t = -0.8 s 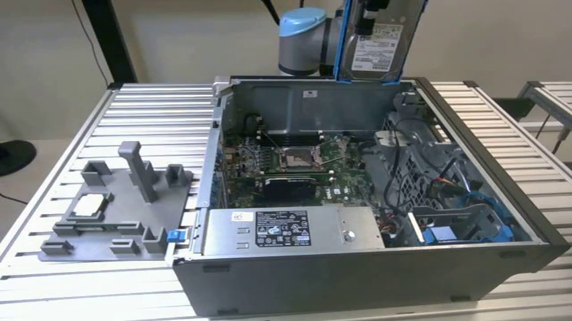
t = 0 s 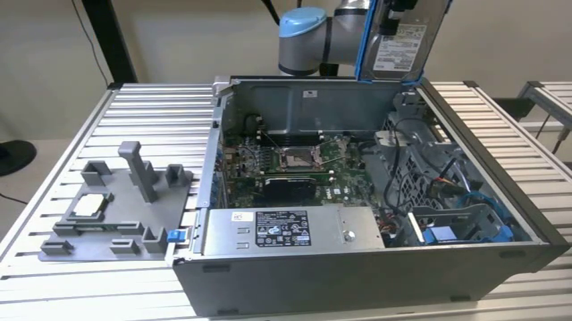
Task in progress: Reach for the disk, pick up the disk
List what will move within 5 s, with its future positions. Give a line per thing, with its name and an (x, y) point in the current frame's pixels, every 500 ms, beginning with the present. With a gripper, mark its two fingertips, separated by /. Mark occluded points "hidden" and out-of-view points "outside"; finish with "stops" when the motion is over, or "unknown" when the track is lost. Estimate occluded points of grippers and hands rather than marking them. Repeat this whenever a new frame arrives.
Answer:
hard disk in blue caddy: (404, 29) (412, 29) (421, 30) (426, 31) (427, 31) (428, 32) (432, 36) (437, 39) (440, 42) (444, 46) (448, 49)
gripper: (397, 11)/(397, 11) (409, 11)/(409, 11) (414, 11)/(414, 11) (417, 13)/(417, 13) (418, 13)/(418, 13) (419, 14)/(419, 14) (423, 18)/(423, 18) (428, 22)/(428, 22) (432, 26)/(432, 26) (436, 29)/(436, 29) (441, 33)/(441, 33)

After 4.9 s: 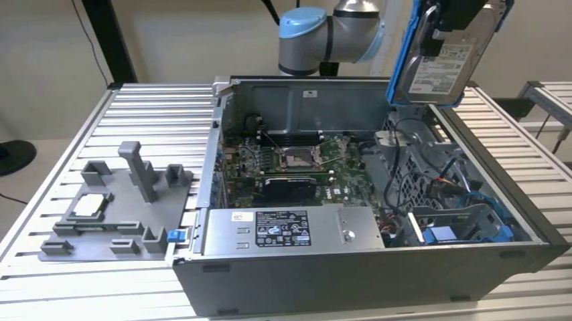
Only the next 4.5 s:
hard disk in blue caddy: (447, 48) (451, 52) (455, 56) (462, 61) (469, 69) (477, 77) (486, 87) (496, 99) (507, 112) (517, 126)
gripper: (440, 33)/(440, 33) (445, 37)/(445, 37) (450, 42)/(450, 42) (457, 47)/(457, 47) (464, 54)/(464, 54) (471, 63)/(471, 63) (481, 74)/(481, 74) (492, 86)/(492, 86) (504, 98)/(504, 98) (515, 111)/(515, 111)

